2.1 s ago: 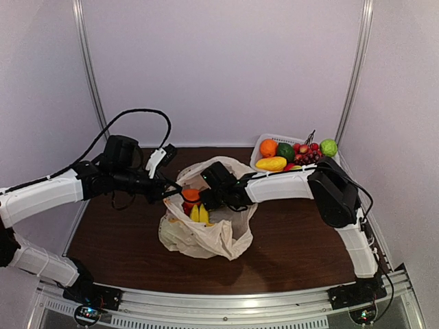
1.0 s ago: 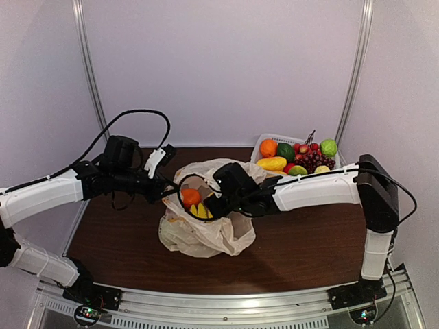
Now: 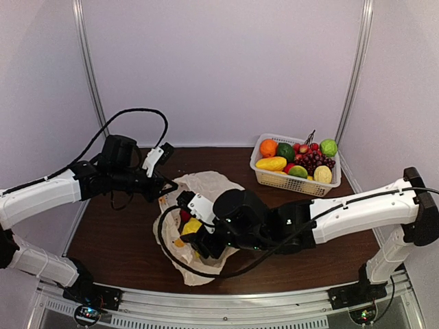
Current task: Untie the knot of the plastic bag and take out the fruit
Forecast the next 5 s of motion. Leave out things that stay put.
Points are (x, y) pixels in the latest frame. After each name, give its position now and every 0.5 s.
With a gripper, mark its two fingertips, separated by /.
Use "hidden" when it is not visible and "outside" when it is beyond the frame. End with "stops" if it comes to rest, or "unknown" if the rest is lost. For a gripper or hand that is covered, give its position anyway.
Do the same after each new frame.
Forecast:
yellow pear: (195, 231) (198, 198) (249, 148) (268, 147) (283, 150) (297, 153) (299, 153) (299, 153) (299, 153) (299, 153) hidden
yellow banana bunch: (192, 237) (194, 230) stops
robot's left gripper: (177, 186)/(177, 186) (176, 186)/(176, 186) (173, 183)/(173, 183) (166, 177)/(166, 177) (166, 178)/(166, 178) (167, 179)/(167, 179) (168, 180)/(168, 180) (168, 180)/(168, 180) (168, 180)/(168, 180) (168, 182)/(168, 182) (177, 186)/(177, 186)
robot's right gripper: (183, 239)/(197, 220) (181, 202)/(199, 183) (236, 143)/(258, 133) (294, 135)/(312, 132) (294, 141)/(309, 138) (292, 148)/(307, 146) (291, 149)/(309, 147) (289, 149)/(312, 146) (291, 146)/(314, 144) (291, 142)/(315, 141) (255, 150)/(273, 139)

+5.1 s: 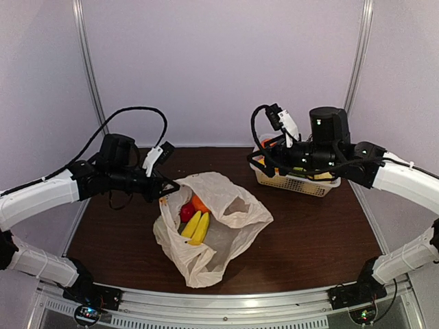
yellow banana bunch: (195, 229) (194, 234) (193, 234) (194, 231) (195, 230) (195, 228) (194, 228) (194, 228) (205, 226) (216, 229) (215, 241)
robot's right gripper: (248, 156)/(265, 145) (188, 221)/(199, 205) (186, 225)/(198, 215) (206, 237)/(217, 227) (209, 235)/(222, 226) (199, 218)/(220, 215) (184, 223)/(205, 219) (187, 216)/(195, 214) (197, 208)/(204, 206) (207, 204)/(214, 200) (195, 221)/(202, 214)

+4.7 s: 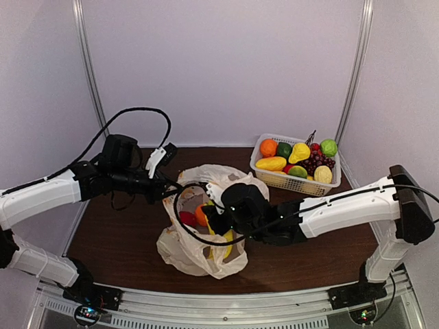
white plastic bag: (211, 221) (202, 230) (195, 237) (193, 239) (191, 241) (192, 235) (192, 232) stops
yellow banana bunch: (219, 233) (210, 250) (203, 260) (202, 245) (201, 230) (222, 205) (259, 183) (299, 166) (314, 158) stops
orange: (204, 215) hidden hidden hidden (215, 230) stops
robot's left gripper: (182, 188)/(182, 188) (182, 189)/(182, 189) (180, 186)/(180, 186) (180, 186)/(180, 186) (180, 186)/(180, 186) (176, 185)/(176, 185) (165, 179)/(165, 179) stops
robot's right gripper: (204, 209)/(210, 204) (187, 220)/(194, 213) (183, 241)/(189, 234) (172, 243)/(177, 236) (178, 195)/(187, 187) (200, 162)/(211, 156) (250, 138)/(261, 134) (305, 140)/(312, 139) (324, 129)/(330, 127) (322, 137)/(328, 136) (318, 138)/(325, 136)

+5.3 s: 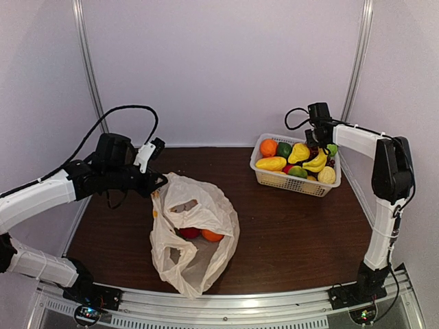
white plastic bag: (193, 232) (194, 232) (194, 233) (194, 233) (196, 239) (201, 247) (201, 247) (202, 247) (201, 247) (201, 242) (207, 233)
robot's left gripper: (167, 180)/(167, 180) (167, 180)/(167, 180) (168, 182)/(168, 182) (169, 182)/(169, 182) (173, 183)/(173, 183) (185, 190)/(185, 190) (185, 191)/(185, 191) (185, 190)/(185, 190) (169, 180)/(184, 193) (158, 213)/(177, 218) (174, 221)/(174, 221)
robot's right gripper: (315, 139)/(326, 136) (310, 140)/(328, 136) (310, 131)/(329, 128) (309, 129)/(329, 127) (280, 130)/(301, 123) (227, 172)/(245, 150) (195, 229)/(213, 191) (193, 236)/(212, 200) (206, 206)/(212, 199) (208, 199)/(213, 195) (224, 183)/(224, 183)

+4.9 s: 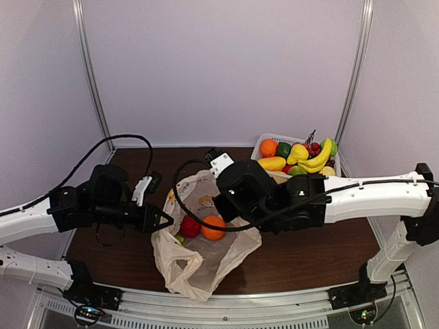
white plastic bag: (204, 234) (235, 220) (244, 220) (247, 217) (248, 216) (248, 216) (245, 218) (243, 220) (245, 219) stops
orange: (213, 228) (242, 222) (248, 221) (248, 221) (248, 221) (248, 221) (247, 221) (246, 219) (244, 214) (240, 208) (235, 205)
red apple: (190, 226) (218, 221) (224, 221) (224, 221) (224, 221) (224, 221) (224, 221) (223, 219) (222, 218) stops
small green fruit: (179, 239) (207, 235) (213, 234) (214, 234) (214, 234) (214, 234) hidden hidden hidden hidden hidden
robot's left gripper: (173, 221)/(173, 221) (202, 201)/(202, 201) (208, 201)/(208, 201) (207, 197)/(207, 197) (207, 197)/(207, 197) (206, 198)/(206, 198) (206, 198)/(206, 198) (207, 204)/(207, 204) (208, 213)/(208, 213) stops
robot's right gripper: (221, 185)/(222, 185) (271, 158)/(271, 158) (277, 175)/(293, 171) (232, 169)/(260, 147) (204, 222)/(226, 198) (245, 216)/(263, 204) (249, 227)/(263, 213) (247, 225)/(262, 213) (238, 203)/(260, 196) (236, 208)/(258, 202) (237, 213)/(255, 208)

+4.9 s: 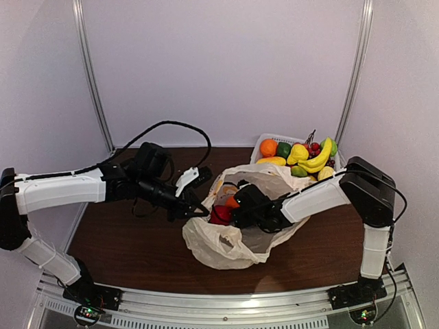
white plastic bag: (246, 215) (246, 215) (245, 215) (242, 216) (240, 216) (239, 218) (241, 223) (240, 218) (232, 213) (228, 212) (231, 209)
orange: (235, 205) (236, 204) (239, 206) (238, 206) (239, 206) (239, 206) (238, 208) (233, 204) (224, 201) (224, 199) (231, 200)
red apple: (220, 215) (220, 215) (220, 215) (220, 215) (220, 215) (220, 215) (220, 217) (217, 215) (213, 213) hidden (205, 209)
robot's left gripper: (208, 214)/(208, 214) (209, 214)/(209, 214) (208, 212)/(208, 212) (207, 210)/(207, 210) (206, 211)/(206, 211) (203, 205)/(203, 205) (204, 221)/(204, 221) (204, 222)/(204, 222) (204, 224)/(204, 224) (203, 224)/(203, 224) (193, 212)/(193, 212)
robot's right gripper: (236, 214)/(256, 207) (238, 212)/(252, 208) (244, 212)/(257, 206) (237, 227)/(249, 216) (243, 203)/(259, 192) (237, 209)/(253, 197) (239, 220)/(255, 211) (228, 201)/(252, 195) (216, 196)/(239, 190) (212, 199)/(228, 194) (225, 198)/(241, 191)

